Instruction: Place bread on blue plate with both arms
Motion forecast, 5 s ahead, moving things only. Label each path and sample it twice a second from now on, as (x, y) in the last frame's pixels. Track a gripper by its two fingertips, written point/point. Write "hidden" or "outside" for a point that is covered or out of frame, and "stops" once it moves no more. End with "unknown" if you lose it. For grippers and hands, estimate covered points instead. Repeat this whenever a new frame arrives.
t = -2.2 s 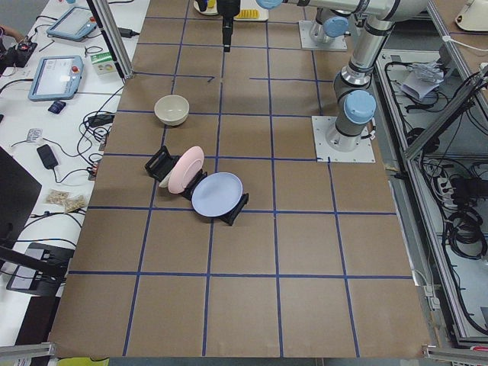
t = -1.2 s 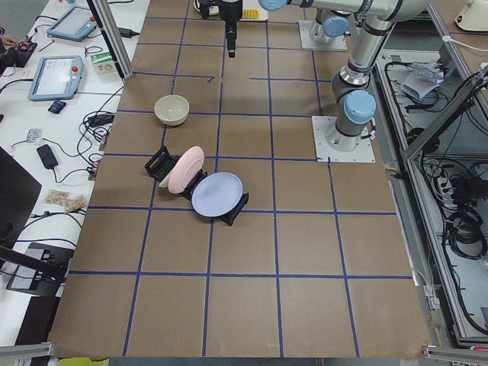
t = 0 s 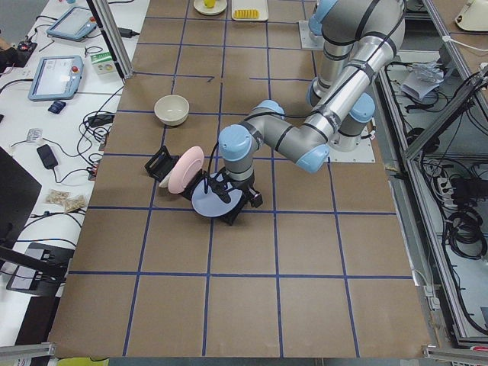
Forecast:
blue plate: (217, 194) (217, 194) (217, 194) (217, 194) (217, 194) (221, 179) (227, 153) (233, 128) (231, 98) (226, 76) (225, 70)
yellow ridged bread: (246, 14) (246, 14) (246, 14) (246, 14) (246, 14) hidden hidden hidden hidden (243, 3) (240, 11)
left gripper: (236, 201)/(239, 197) (230, 208)/(234, 203) (225, 210)/(230, 205) (225, 210)/(230, 205) (225, 209)/(229, 206) (227, 194)/(229, 191) (228, 168)/(230, 166) (230, 142)/(232, 140) (230, 114)/(231, 112) (231, 93)/(231, 91) (230, 86)/(230, 83)

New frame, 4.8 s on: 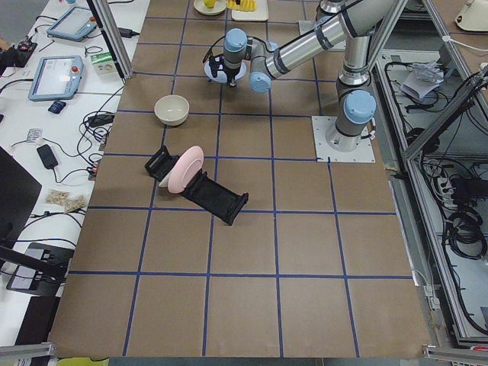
yellow ridged bread: (241, 5) (239, 23) (236, 40) (234, 59) (232, 72) (231, 74) stops
left gripper: (233, 86)/(233, 84) (226, 85)/(226, 82) (220, 84)/(220, 80) (219, 76)/(219, 72) (221, 67)/(221, 63) (220, 66)/(220, 62) (219, 64)/(219, 60) (220, 63)/(220, 59) stops
right gripper: (238, 5)/(238, 1) (235, 23)/(235, 18) (232, 40)/(232, 35) (229, 59)/(229, 54) (227, 71)/(227, 65) (226, 66)/(226, 60) (225, 62)/(225, 56) (225, 55)/(225, 49) (226, 47)/(226, 42) stops

